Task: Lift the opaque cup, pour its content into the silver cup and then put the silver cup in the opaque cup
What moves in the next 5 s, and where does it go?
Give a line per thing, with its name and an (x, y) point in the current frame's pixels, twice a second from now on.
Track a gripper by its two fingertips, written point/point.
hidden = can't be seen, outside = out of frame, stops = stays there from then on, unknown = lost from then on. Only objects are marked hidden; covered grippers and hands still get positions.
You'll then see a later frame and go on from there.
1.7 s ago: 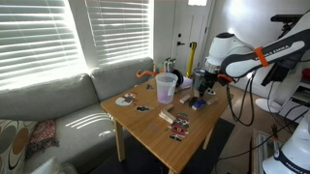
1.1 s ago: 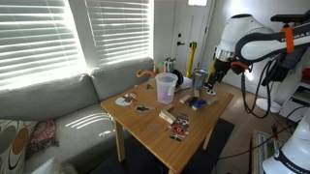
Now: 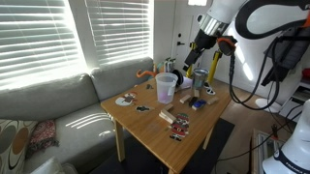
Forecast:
translucent plastic cup: (166, 88) (166, 88) (166, 88) (166, 88) (168, 84) (178, 75) (186, 72) (189, 71) (192, 71) (195, 70) (197, 69)
small purple object: (164, 96) (164, 96) (164, 96) (163, 96) (167, 92) (176, 83) (182, 81) (184, 81) (186, 81) (190, 80) (191, 79)
gripper: (193, 63)/(185, 70) (177, 70)/(170, 78) (168, 78)/(162, 86) (163, 86)/(160, 89) (164, 78)/(164, 78) (179, 64)/(178, 64) (189, 60)/(189, 60) (189, 58)/(189, 57) (198, 59)/(198, 58) (202, 58)/(202, 57) (205, 58)/(205, 57)

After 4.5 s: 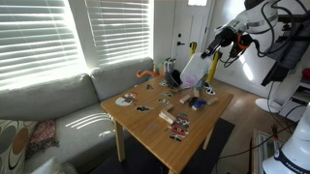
translucent plastic cup: (196, 70) (198, 69) (198, 68) (199, 68) (202, 67) (206, 65) (203, 64) (200, 65) (198, 65) (198, 61) (188, 57)
small purple object: (190, 80) (191, 79) (191, 77) (192, 76) (196, 75) (200, 73) (197, 72) (197, 71) (198, 70) hidden hidden
gripper: (202, 58)/(203, 57) (205, 57)/(205, 57) (207, 58)/(207, 58) (206, 58)/(206, 58) (211, 58)/(211, 57) (215, 56)/(216, 56) (212, 56)/(212, 55) (208, 58)/(209, 57) (207, 58)/(207, 57) (207, 54)/(208, 54) (200, 45)/(200, 45)

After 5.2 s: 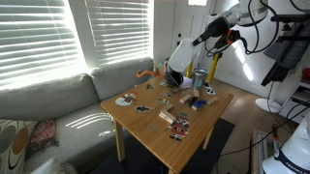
translucent plastic cup: (183, 55) (172, 65) (169, 75) (167, 83) (166, 87) stops
gripper: (194, 45)/(194, 45) (180, 55)/(180, 55) (173, 67)/(173, 67) (169, 76)/(169, 76) (168, 79)/(168, 80) (168, 71)/(168, 76) (178, 56)/(177, 60) (195, 56)/(192, 57) (211, 55)/(208, 56) (214, 63)/(211, 64) (206, 69)/(203, 70)

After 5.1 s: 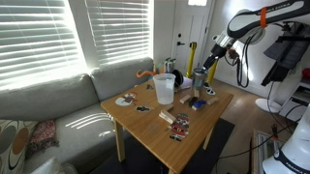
silver cup with blue label: (200, 79) (200, 78) (202, 70) (200, 47) (186, 42) (177, 51) (173, 62) (171, 68) (169, 72) (166, 80) (165, 88)
gripper: (205, 71)/(202, 72) (203, 74)/(203, 74) (206, 65)/(206, 65) (205, 43)/(204, 43) (190, 34)/(190, 34) (179, 48)/(178, 48) (177, 58)/(177, 58) (174, 64)/(173, 64) (172, 67)/(171, 67) (170, 69)/(169, 69) (172, 65)/(168, 64)

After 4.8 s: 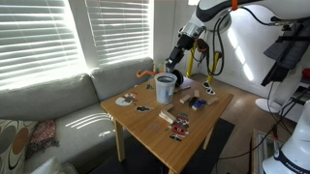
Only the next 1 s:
gripper: (171, 68)/(168, 68) (174, 58)/(170, 55) (179, 47)/(176, 44)

